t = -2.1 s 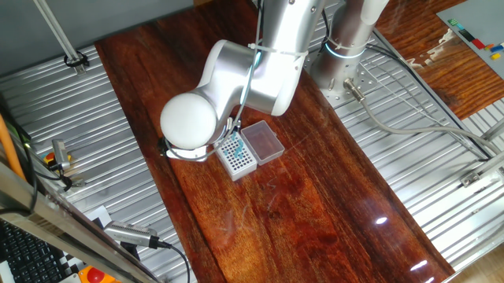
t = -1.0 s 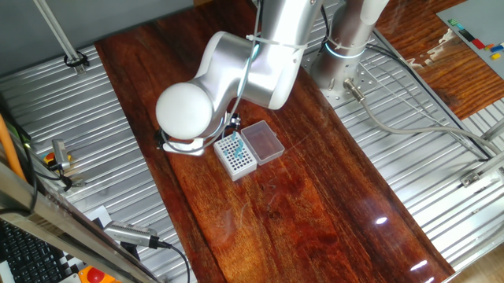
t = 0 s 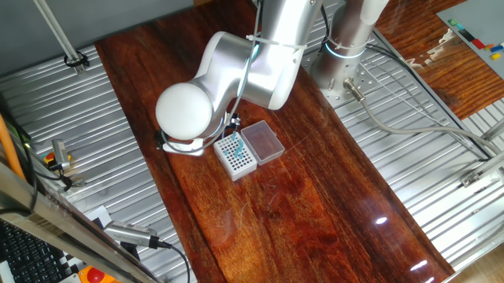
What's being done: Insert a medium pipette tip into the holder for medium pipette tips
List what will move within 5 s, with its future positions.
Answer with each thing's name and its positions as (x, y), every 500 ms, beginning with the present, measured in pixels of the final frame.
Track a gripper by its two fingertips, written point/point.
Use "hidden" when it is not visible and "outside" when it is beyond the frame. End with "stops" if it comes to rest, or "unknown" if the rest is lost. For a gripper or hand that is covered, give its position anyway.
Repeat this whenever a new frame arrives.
gripper: (229, 120)/(217, 119) (225, 107)/(214, 105) (220, 107)/(214, 105) (219, 110)/(213, 107) (218, 109)/(216, 107) (223, 99)/(223, 99) (224, 98)/(224, 98) (226, 99)/(226, 99) (226, 109)/(218, 105) (226, 112)/(219, 108) (224, 108)/(218, 106)

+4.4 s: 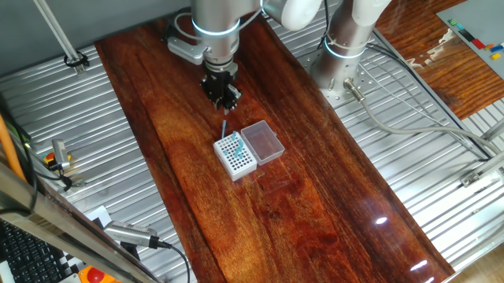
gripper: (227, 112)/(217, 108) (224, 110)/(218, 107) (224, 109)/(218, 106) (224, 108)/(218, 106) (227, 108)/(220, 107) (227, 113)/(221, 112) (228, 115)/(221, 114) (228, 118)/(222, 117) stops

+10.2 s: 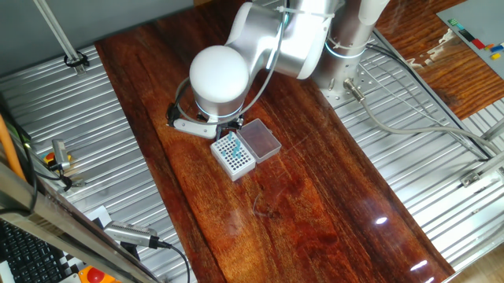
gripper: (221, 124)/(219, 123) (221, 123)/(219, 123) (221, 124)/(219, 123) (221, 124)/(219, 124) (221, 126)/(219, 126) (218, 129)/(217, 128) (217, 132)/(215, 132) (217, 131)/(214, 131) (219, 129)/(206, 127) (217, 123)/(207, 119) (213, 120)/(212, 120)

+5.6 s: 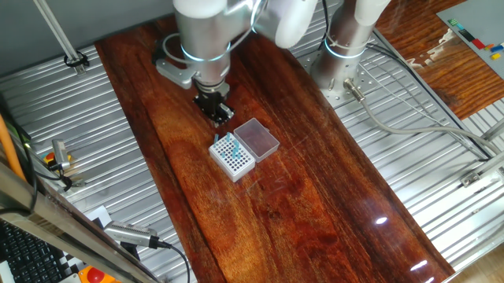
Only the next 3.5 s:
gripper: (216, 124)/(216, 124) (218, 127)/(218, 127) (216, 131)/(216, 131) (215, 132)/(215, 132) (212, 121)/(212, 121) (211, 121)/(211, 121) (208, 113)/(208, 113) (202, 95)/(202, 95)

